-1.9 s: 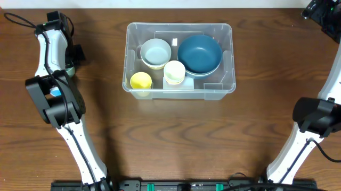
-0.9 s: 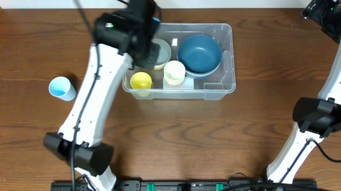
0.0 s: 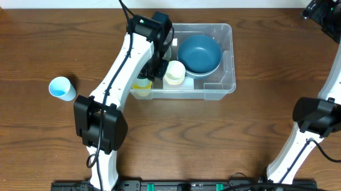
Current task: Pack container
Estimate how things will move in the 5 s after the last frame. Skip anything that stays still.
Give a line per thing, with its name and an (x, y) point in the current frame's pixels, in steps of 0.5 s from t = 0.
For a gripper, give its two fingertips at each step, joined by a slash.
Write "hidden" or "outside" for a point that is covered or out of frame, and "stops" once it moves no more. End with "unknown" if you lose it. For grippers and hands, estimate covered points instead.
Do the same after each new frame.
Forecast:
light blue cup: (62, 89) (62, 89) (62, 89) (62, 89) (62, 89) (68, 90) (79, 88) hidden (140, 80) stops
robot's left gripper: (150, 79)/(151, 79) (140, 78)/(154, 81) (138, 69)/(155, 73) (58, 63)/(81, 57) (64, 88)/(82, 79) (77, 88)/(77, 88) (96, 76)/(96, 76) (138, 67)/(139, 67) (145, 77)/(145, 78) (136, 76)/(155, 86) (128, 72)/(153, 85)

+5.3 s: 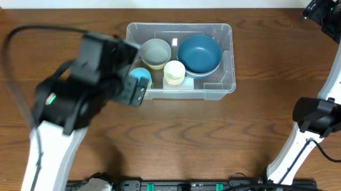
robot's left gripper: (111, 72)/(143, 86) (83, 111)/(119, 126) (46, 133)/(91, 137) (73, 102)/(112, 107) (95, 101)/(126, 106) (102, 107)/(129, 112) stops
robot's right gripper: (308, 14)/(332, 33) (308, 14)/(332, 33) (308, 14)/(332, 33) (308, 14)/(332, 33) (308, 14)/(332, 33) (308, 14)/(332, 33) (308, 14)/(332, 33) (308, 14)/(332, 33) (221, 16)/(249, 23) (180, 6)/(215, 3) outside

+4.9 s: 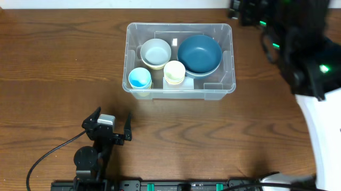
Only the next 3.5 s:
robot's right gripper: outside (256, 57)/(294, 48) (246, 99)/(278, 91) (246, 104)/(279, 96) (241, 107)/(272, 100) (239, 110)/(268, 103) stops

